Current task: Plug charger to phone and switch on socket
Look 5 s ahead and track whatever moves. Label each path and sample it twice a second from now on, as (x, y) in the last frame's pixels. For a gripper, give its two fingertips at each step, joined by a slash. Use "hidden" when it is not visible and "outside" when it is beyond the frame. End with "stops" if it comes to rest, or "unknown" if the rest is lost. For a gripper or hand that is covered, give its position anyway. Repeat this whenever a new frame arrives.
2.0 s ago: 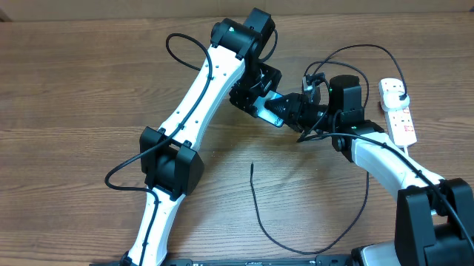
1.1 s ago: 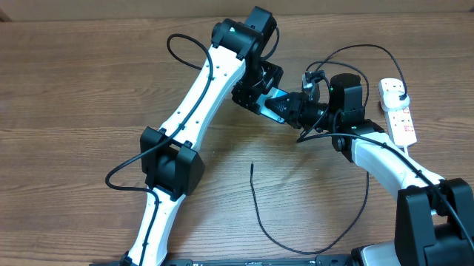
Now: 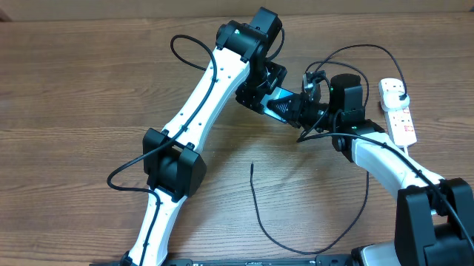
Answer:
Galaxy smartphone: (273, 102) (273, 102) (275, 98) (276, 95) (277, 85) (277, 74) (278, 72) (279, 72) (279, 70) (279, 67) (280, 66)
robot's left gripper: (263, 110)/(277, 87) (262, 111)/(277, 86) (260, 113)/(279, 82) (231, 95)/(249, 63) (232, 86)/(251, 53) (247, 79)/(268, 48) (258, 84)/(278, 52) (262, 82)/(278, 47) (253, 75)/(267, 44) (252, 74)/(266, 44) (253, 68)/(266, 39)
robot's right gripper: (269, 105)/(270, 106) (269, 105)/(270, 106) (269, 106)/(270, 106) (279, 100)/(279, 100) (281, 93)/(281, 93) (280, 76)/(280, 76) (278, 74)/(278, 74) (277, 73)/(277, 73) (279, 71)/(279, 71) stops

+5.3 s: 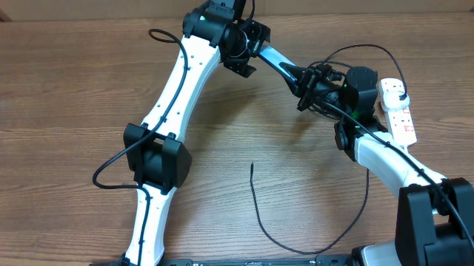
Galaxy smartphone: (281, 65) (281, 64) (278, 69) (276, 78) (276, 83) (273, 74) (272, 61) (274, 55) (279, 49) (284, 44) (285, 43)
robot's left gripper: (254, 67)/(267, 41) (260, 67)/(271, 46) (257, 65)/(274, 30) (241, 58)/(255, 22) (239, 58)/(257, 25) (237, 61)/(256, 28) (233, 54)/(251, 20) (241, 49)/(259, 16) (254, 46)/(275, 15) (257, 44)/(278, 12) (268, 46)/(289, 17)
robot's right gripper: (280, 68)/(280, 68) (280, 67)/(280, 67) (280, 73)/(280, 73) (280, 80)/(280, 81) (278, 86)/(278, 86) (277, 73)/(277, 73) (277, 67)/(277, 67) (279, 61)/(279, 61) (282, 55)/(282, 55) (285, 50)/(285, 50) (285, 49)/(285, 49)

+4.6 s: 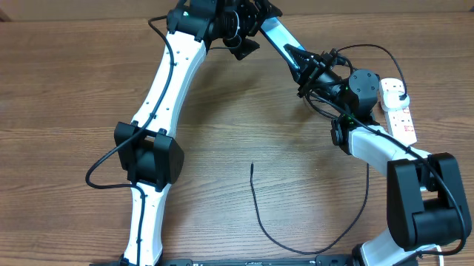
Galaxy smartphone: (284, 44) (285, 43) (286, 43) (286, 43) (287, 43) (287, 43) (287, 43) (287, 44) (287, 44) (248, 38) (202, 32)
robot's left gripper: (259, 44)/(280, 13) (269, 45)/(289, 17) (272, 40)/(286, 21) (276, 37)/(285, 23) (284, 33)/(289, 26) (285, 31)/(287, 28) (287, 29)/(287, 28) (286, 30)/(287, 30) (283, 29)/(284, 28) (226, 9)/(227, 9) (202, 6)/(202, 6)
robot's right gripper: (285, 50)/(285, 50) (286, 49)/(286, 49) (287, 48)/(287, 48) (286, 49)/(286, 50) (287, 50)/(287, 50) (287, 50)/(287, 50) (287, 49)/(287, 49) (290, 45)/(286, 52) (291, 37)/(274, 68) (285, 55)/(277, 80) (261, 83)/(259, 100)

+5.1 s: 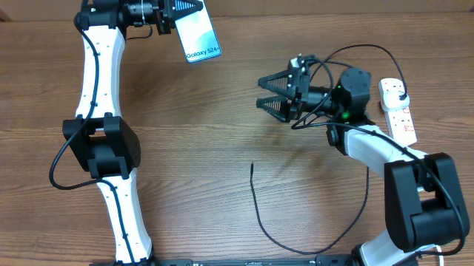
black charger cable: (364, 145) (364, 145) (364, 145) (364, 145) (364, 145) (364, 145) (364, 145) (364, 145) (360, 142) (355, 139) (338, 132)
robot's right gripper: (258, 84)/(256, 103) (250, 97)/(262, 120) (250, 136)/(282, 140) (237, 161)/(271, 158) (244, 169)/(274, 169) (237, 181)/(259, 179) (241, 175)/(260, 174) (250, 175)/(256, 175) (252, 176)/(252, 176) (233, 175)/(233, 175) (223, 125)/(223, 125)

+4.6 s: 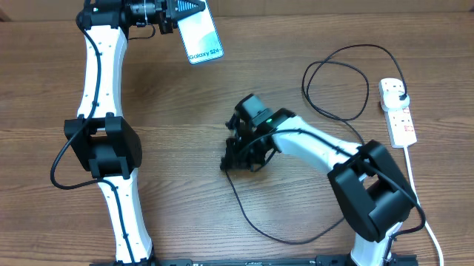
Galaxy smartphone: (199, 32) (199, 32) (200, 33) (207, 34) (214, 36) (217, 36) (216, 36) (215, 36) (215, 36) (213, 34) (212, 32)
black charger cable: (354, 139) (335, 130) (322, 123) (321, 119) stops
robot's left gripper: (203, 6)/(203, 6) (199, 6)/(199, 5) (206, 7)/(206, 7) (213, 8)/(213, 8) (219, 10)/(219, 9) (222, 10)/(222, 10) (222, 11)/(222, 10) (222, 11)/(222, 10) (222, 10)/(222, 10) (218, 9)/(218, 8) (218, 8)/(218, 7)
robot's right gripper: (226, 169)/(226, 169) (221, 118)/(221, 118) (214, 95)/(214, 95) (221, 83)/(221, 83) (222, 82)/(222, 82) (222, 82)/(222, 82) (222, 82)/(222, 82) (222, 82)/(222, 82) (221, 80)/(221, 80) (219, 77)/(219, 77) (219, 75)/(219, 75)

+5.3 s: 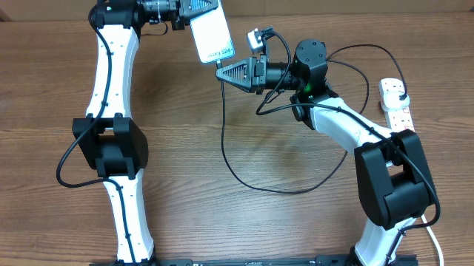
Galaxy smartphone: (212, 30) (212, 29) (213, 28) (219, 31) (217, 28) (213, 20) (218, 20) (223, 21) (227, 22) stops
robot's left gripper: (218, 5)/(218, 4) outside (219, 1)/(219, 1) (223, 4)/(223, 4) (229, 0)/(229, 0) outside outside outside outside outside outside
robot's right gripper: (219, 72)/(219, 72) (218, 67)/(218, 67) (217, 71)/(217, 71) (229, 63)/(229, 63) (235, 58)/(235, 58) (233, 72)/(233, 72) (233, 71)/(233, 71) stops

